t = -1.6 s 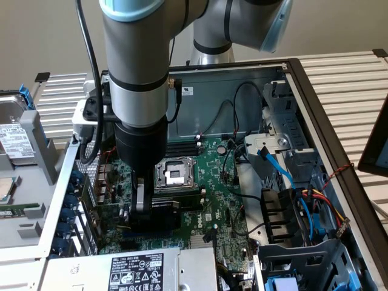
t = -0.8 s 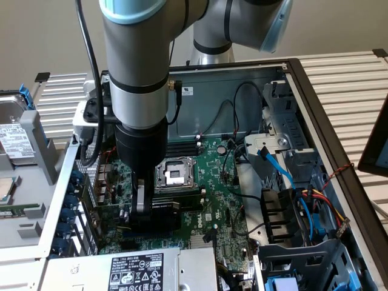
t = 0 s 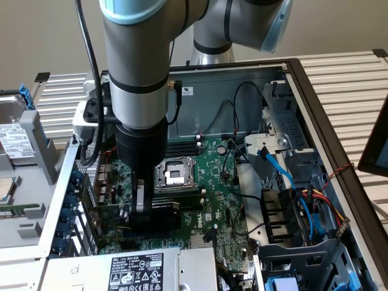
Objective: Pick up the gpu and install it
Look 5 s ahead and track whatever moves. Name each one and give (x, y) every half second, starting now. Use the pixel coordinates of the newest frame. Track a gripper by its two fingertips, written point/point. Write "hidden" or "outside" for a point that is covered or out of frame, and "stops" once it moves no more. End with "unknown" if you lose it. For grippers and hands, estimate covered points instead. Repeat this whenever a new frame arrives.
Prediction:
gripper: (156, 228)/(155, 237) (156, 221)/(153, 237) (153, 209)/(150, 225) (153, 201)/(150, 216) (153, 195)/(150, 210) (153, 195)/(150, 210) (153, 195)/(150, 210) (151, 194)/(148, 210) (144, 196)/(141, 210) (139, 204)/(138, 207) (140, 207)/(140, 208)

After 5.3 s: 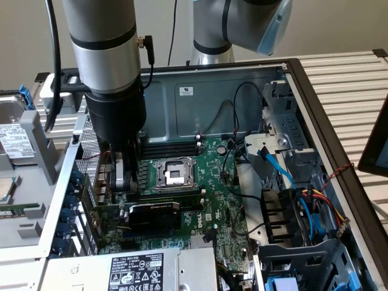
gripper: (140, 210)/(140, 211) (141, 212)/(141, 212) (140, 214)/(140, 214) (141, 216)/(141, 216) (141, 216)/(140, 217) (140, 213)/(140, 213) (149, 211)/(149, 211) (153, 211)/(153, 212) (153, 212)/(153, 212) (154, 214)/(154, 214) (154, 215)/(154, 216)

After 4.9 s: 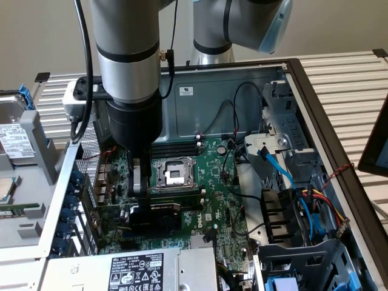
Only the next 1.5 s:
gripper: (154, 215)/(154, 215) (154, 213)/(154, 213) (149, 200)/(149, 201) (146, 199)/(146, 199)

